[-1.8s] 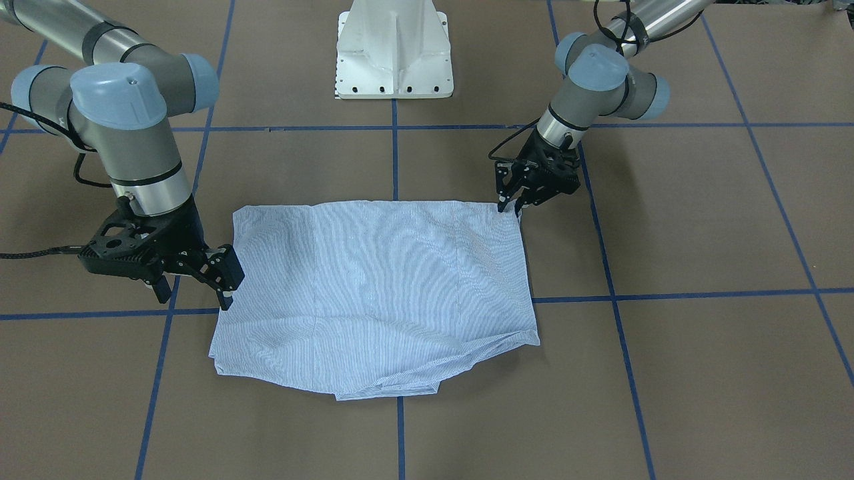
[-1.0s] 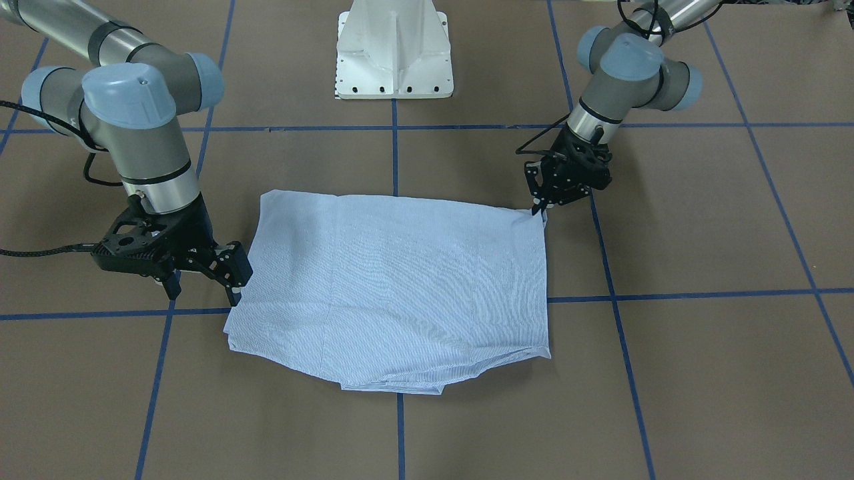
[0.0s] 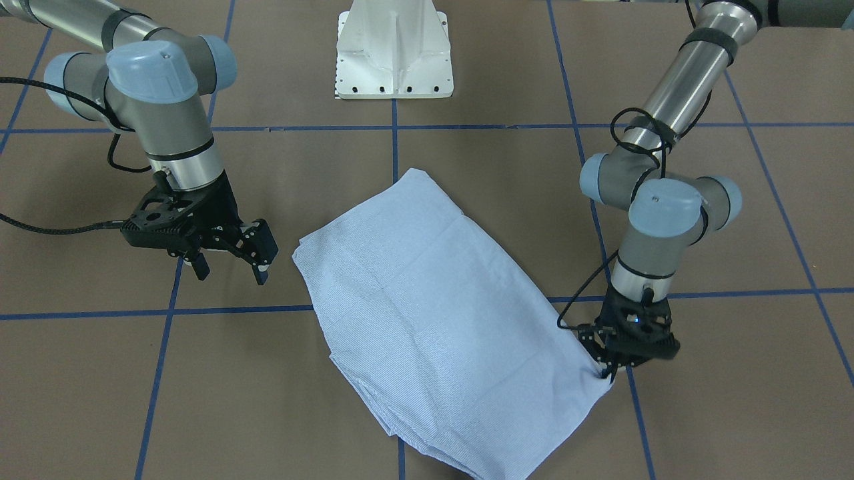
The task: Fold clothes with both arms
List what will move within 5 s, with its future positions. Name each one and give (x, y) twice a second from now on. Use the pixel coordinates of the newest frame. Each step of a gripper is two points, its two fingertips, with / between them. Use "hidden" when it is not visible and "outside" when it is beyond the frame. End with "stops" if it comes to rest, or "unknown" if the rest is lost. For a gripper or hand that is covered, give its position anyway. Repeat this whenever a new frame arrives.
light blue striped shirt: (444, 328) (454, 333) (465, 339) (475, 344) stops
robot's left gripper: (611, 393)/(611, 393) (641, 428)/(634, 426) (669, 413)/(619, 400) (678, 406)/(619, 390) (677, 405)/(618, 389) (676, 404)/(617, 388) (676, 404)/(618, 388) (675, 404)/(617, 388) (642, 367)/(588, 349) (562, 260)/(519, 245) (513, 199)/(478, 192)
robot's right gripper: (268, 278)/(215, 274) (294, 260)/(242, 257) (326, 245)/(281, 232) (360, 242)/(322, 223) (364, 248)/(331, 229) (358, 252)/(333, 236) (357, 253)/(337, 239) (348, 248)/(347, 248) (353, 245)/(352, 244) stops

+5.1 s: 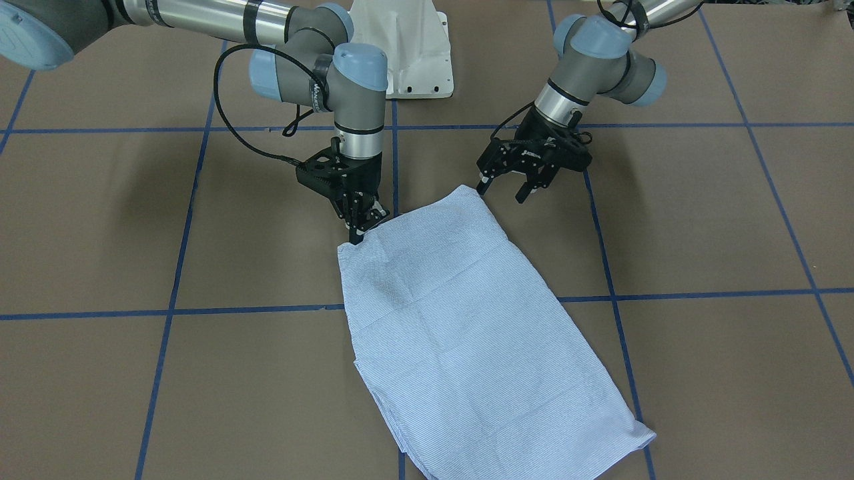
light blue striped shirt: (475, 344) (475, 344) (472, 342) (464, 334) (443, 288) (415, 223) (400, 190) (400, 193) (404, 206) (411, 228) (417, 251)
robot's left gripper: (506, 195)/(473, 190) (484, 197)/(462, 194) (473, 201)/(455, 199) (459, 196)/(458, 196) (426, 146)/(426, 146) (434, 83)/(434, 83) (447, 55)/(446, 55) (437, 70)/(436, 69) (455, 119)/(454, 118) (488, 211)/(487, 211) (488, 257)/(488, 257)
robot's right gripper: (356, 242)/(355, 242) (355, 243)/(355, 243) (355, 243)/(354, 243) (345, 236)/(345, 235) (341, 153)/(341, 153) (339, 68)/(338, 68) (325, 55)/(324, 54) (327, 84)/(327, 84) (324, 115)/(323, 115) (340, 193)/(339, 193) (358, 249)/(358, 249)

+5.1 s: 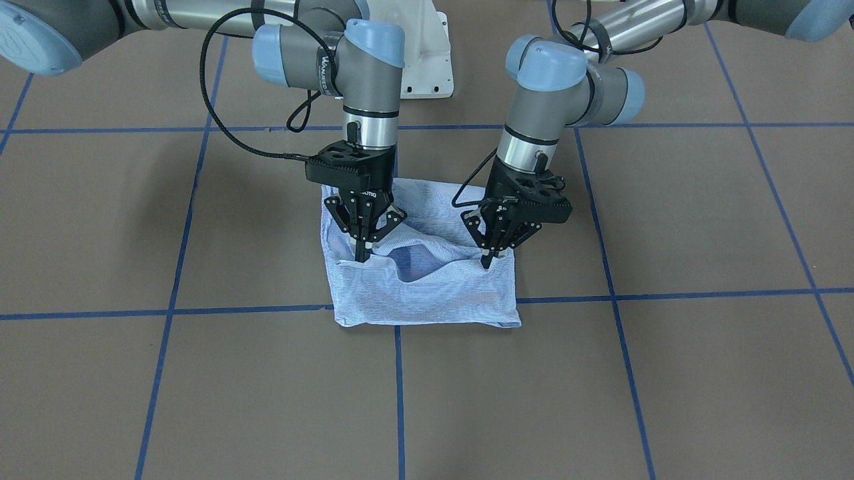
robot's left gripper: (488, 265)/(487, 265) (495, 292)/(494, 292) (497, 302)/(496, 302) (536, 307)/(493, 296) (577, 303)/(526, 283) (665, 290)/(613, 264) (806, 256)/(749, 229) outside/(848, 186) outside outside outside
robot's right gripper: (362, 260)/(361, 259) (358, 278)/(357, 278) (356, 292)/(355, 292) (376, 300)/(353, 293) (413, 275)/(364, 263) (366, 265)/(313, 255) (201, 261)/(134, 259) outside outside outside outside

